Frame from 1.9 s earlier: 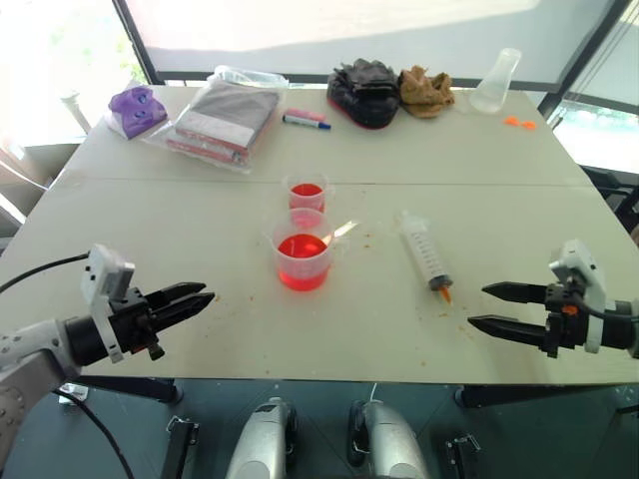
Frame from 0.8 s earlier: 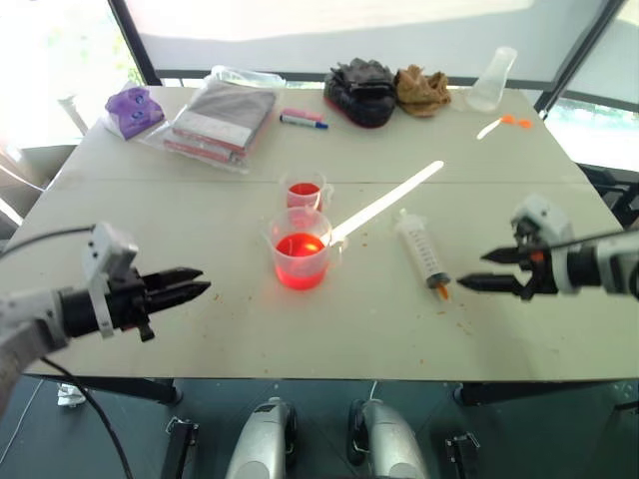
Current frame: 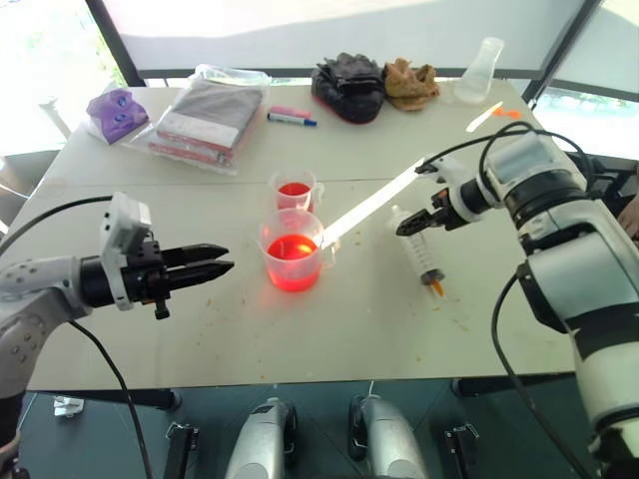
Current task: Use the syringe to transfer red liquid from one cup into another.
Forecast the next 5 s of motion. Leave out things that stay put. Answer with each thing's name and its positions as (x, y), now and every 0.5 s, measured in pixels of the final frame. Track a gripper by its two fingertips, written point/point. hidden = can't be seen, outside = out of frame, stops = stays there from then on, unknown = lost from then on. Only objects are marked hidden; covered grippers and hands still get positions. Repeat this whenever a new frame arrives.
large plastic syringe with orange tip: (416, 249) (416, 249) (362, 203) (307, 157) (284, 178) (281, 190) (282, 203) (287, 208) (290, 202) (284, 191) (295, 177)
left gripper: (235, 263)/(230, 250) (237, 276)/(230, 264) (236, 202)/(228, 191) (235, 129)/(227, 117) (265, 101)/(260, 88) (282, 133)/(282, 115) (290, 156)/(286, 140) (298, 163)/(294, 148) (300, 150)/(296, 136) (272, 137)/(266, 122) (215, 154)/(208, 141)
right gripper: (395, 233)/(401, 225) (397, 249)/(407, 228) (342, 205)/(358, 185) (286, 161)/(309, 143) (263, 182)/(288, 164) (261, 193)/(285, 174) (262, 208)/(286, 187) (269, 214)/(291, 196) (272, 214)/(294, 196) (268, 208)/(291, 188) (276, 193)/(300, 175)

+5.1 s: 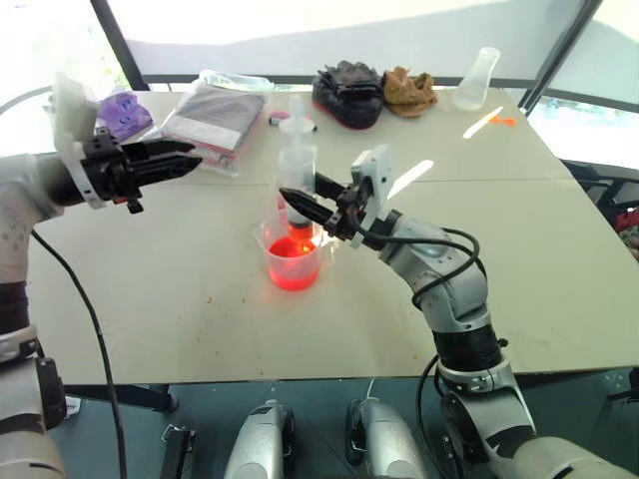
large plastic syringe with orange tip: (298, 175) (293, 127) (286, 92) (279, 109) (276, 116) (276, 119) (278, 134) (279, 138) (332, 165) (386, 192) (405, 232)
left gripper: (203, 159)/(196, 147) (211, 121)/(201, 109) (225, 73)/(215, 62) (267, 39)/(257, 26) (275, 52)/(266, 40) (275, 56)/(269, 48) (271, 82)/(265, 72) (274, 89)/(267, 80) (255, 144)/(247, 133) (236, 199)/(227, 187) (236, 247)/(226, 235)
right gripper: (279, 190)/(303, 173) (275, 137)/(298, 122) (268, 103)/(292, 89) (261, 120)/(284, 105) (260, 130)/(282, 112) (260, 133)/(282, 115) (261, 140)/(283, 123) (262, 139)/(284, 123) (315, 163)/(331, 150) (368, 187)/(379, 178) (387, 223)/(395, 215)

